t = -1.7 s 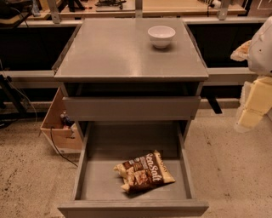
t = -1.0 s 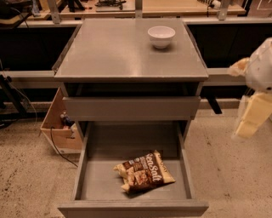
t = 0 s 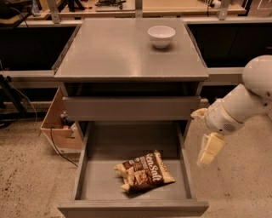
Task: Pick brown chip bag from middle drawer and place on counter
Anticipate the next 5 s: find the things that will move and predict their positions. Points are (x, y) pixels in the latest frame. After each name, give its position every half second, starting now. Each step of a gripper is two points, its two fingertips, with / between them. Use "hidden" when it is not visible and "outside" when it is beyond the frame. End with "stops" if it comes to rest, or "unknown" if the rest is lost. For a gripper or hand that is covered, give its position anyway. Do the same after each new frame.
brown chip bag: (144, 172) (144, 172) (144, 172) (144, 172) (144, 172) (144, 172) (144, 173) (144, 174) (144, 175) (145, 170) (147, 165)
robot gripper: (192, 115)/(201, 165) (186, 125)/(194, 172) (176, 133)/(182, 175) (164, 140)/(168, 177) (153, 144)/(156, 178) (147, 144)/(150, 175) (143, 148)/(145, 176) (140, 154)/(142, 176) (140, 160)/(139, 172) (144, 156)/(142, 166) (147, 153)/(145, 160)

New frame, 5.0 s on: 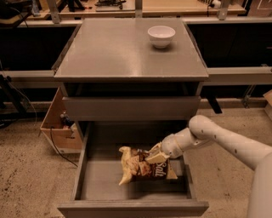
brown chip bag: (147, 165) (159, 150) (166, 139) (168, 127) (167, 110) (166, 87) (160, 63) (151, 42) (139, 30) (136, 37) (139, 44)
robot gripper: (147, 153)/(145, 160) (162, 139)/(159, 146) (171, 128)/(169, 134) (176, 116)/(172, 123) (175, 99)/(172, 107) (174, 74)/(169, 84) (169, 49)/(164, 60) (161, 27)/(155, 39) (148, 16)/(144, 27) (142, 22)/(138, 32) (142, 32)/(138, 41)

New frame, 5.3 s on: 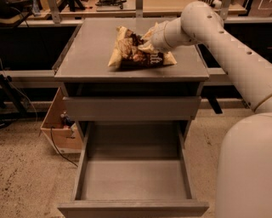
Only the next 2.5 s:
robot gripper: (142, 39)/(138, 47) (144, 38)/(140, 57) (148, 29)/(142, 74) (169, 18)/(160, 69) (189, 8)/(177, 63) (203, 1)/(189, 60)

